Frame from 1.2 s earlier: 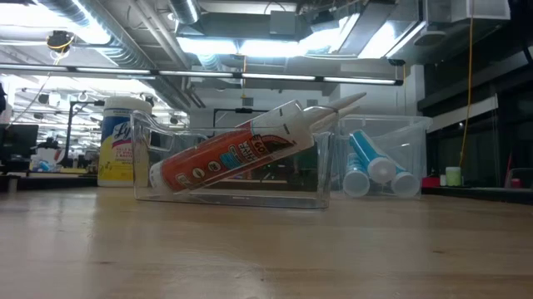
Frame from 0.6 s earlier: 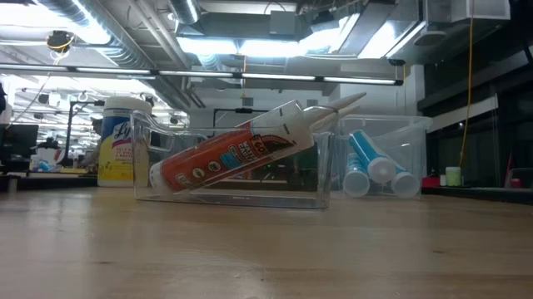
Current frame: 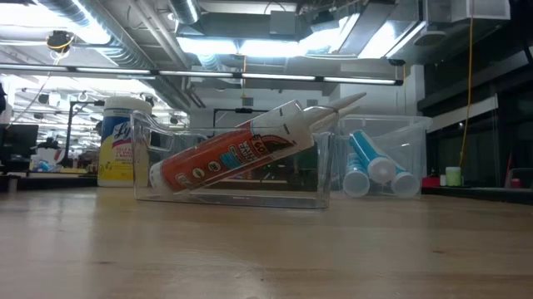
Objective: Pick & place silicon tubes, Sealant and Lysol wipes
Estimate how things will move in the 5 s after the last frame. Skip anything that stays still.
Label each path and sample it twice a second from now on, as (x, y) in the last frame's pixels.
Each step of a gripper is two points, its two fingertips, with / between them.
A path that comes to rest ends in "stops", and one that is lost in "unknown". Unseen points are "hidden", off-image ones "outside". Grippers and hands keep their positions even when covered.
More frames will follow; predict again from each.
orange and white sealant tube: hidden hidden hidden hidden (287, 0) (270, 7) (258, 15) (264, 12) (277, 3) (281, 21) (281, 43)
robot's left gripper: outside outside outside outside outside outside outside outside outside outside (244, 17)/outside

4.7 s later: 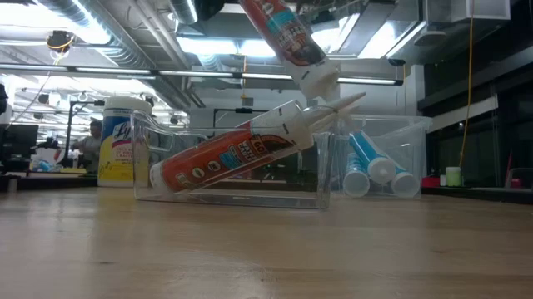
orange and white sealant tube: (281, 31) (281, 51) (269, 61) (254, 69) (257, 90) (249, 113) (237, 154) stops
robot's left gripper: outside (240, 22)/outside (217, 38)/(216, 13) (194, 53)/(191, 29) (195, 86)/(191, 68) (194, 94)/(190, 75) (195, 91)/(192, 71) (226, 43)/(224, 18) (236, 18)/(236, 15) outside outside

